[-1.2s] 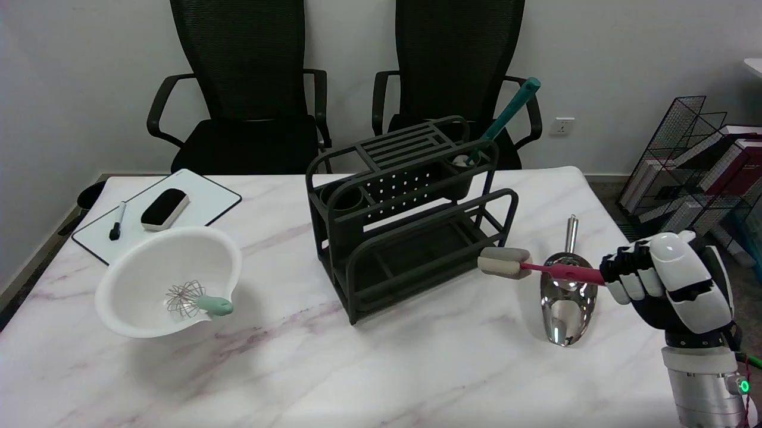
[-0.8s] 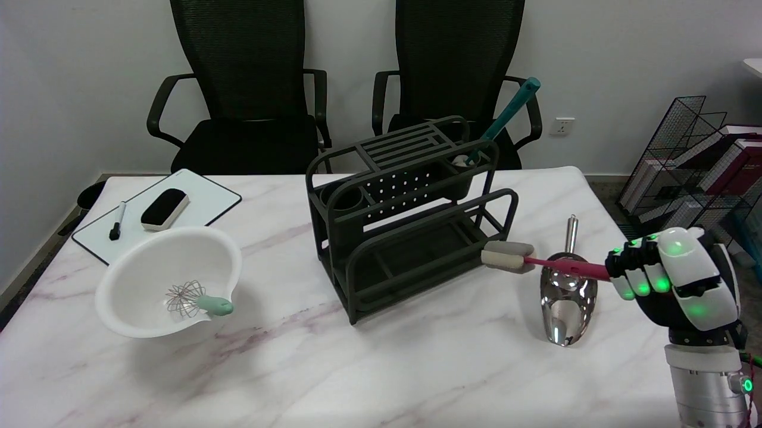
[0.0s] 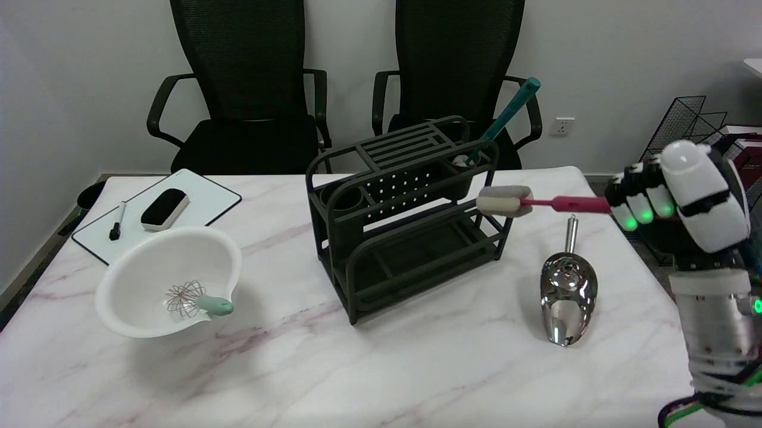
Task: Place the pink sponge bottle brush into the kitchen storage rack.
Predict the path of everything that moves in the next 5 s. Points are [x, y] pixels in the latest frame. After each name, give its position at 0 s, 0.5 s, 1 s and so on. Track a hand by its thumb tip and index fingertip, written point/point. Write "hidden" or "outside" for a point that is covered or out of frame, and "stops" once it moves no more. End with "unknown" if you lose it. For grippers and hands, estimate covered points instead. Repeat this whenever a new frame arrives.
pink sponge bottle brush: [557, 203] [516, 140] [481, 94] [424, 87] [380, 99] [361, 120] [358, 136] [363, 138] [368, 140] [373, 146] [375, 151]
five-fingered robot hand: [683, 145]/[668, 214] [621, 42]/[622, 118] [577, 4]/[587, 38] [497, 0]/[516, 12] [414, 0]/[444, 19] [355, 8]/[400, 48] [332, 24]/[384, 72] [335, 32]/[386, 78] [343, 36]/[394, 82] [352, 42]/[401, 87] [354, 48]/[401, 92]

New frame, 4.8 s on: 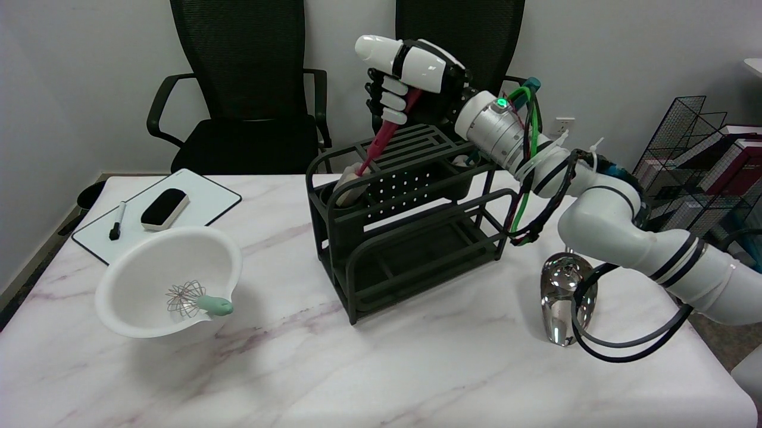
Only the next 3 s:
pink sponge bottle brush: [376, 150] [372, 153] [366, 155] [360, 161] stops
five-fingered robot hand: [357, 45]/[405, 90] [347, 52]/[396, 95] [338, 57]/[387, 99] [325, 55]/[359, 107] [316, 42]/[323, 105] [350, 33]/[361, 87] [392, 36]/[419, 80]

